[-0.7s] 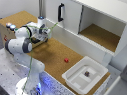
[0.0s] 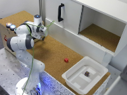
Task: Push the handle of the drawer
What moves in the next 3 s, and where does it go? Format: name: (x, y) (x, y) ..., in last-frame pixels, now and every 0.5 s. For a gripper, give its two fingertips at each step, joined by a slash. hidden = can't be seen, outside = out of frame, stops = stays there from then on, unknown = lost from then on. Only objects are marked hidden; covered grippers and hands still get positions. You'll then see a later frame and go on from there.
drawer with black handle: (35, 35) (33, 34) stops
gripper: (40, 36)/(40, 36) (38, 34)/(38, 34) (39, 31)/(38, 31) (42, 31)/(36, 29) (42, 31)/(36, 29) (42, 29)/(36, 28) (40, 24)/(33, 24)

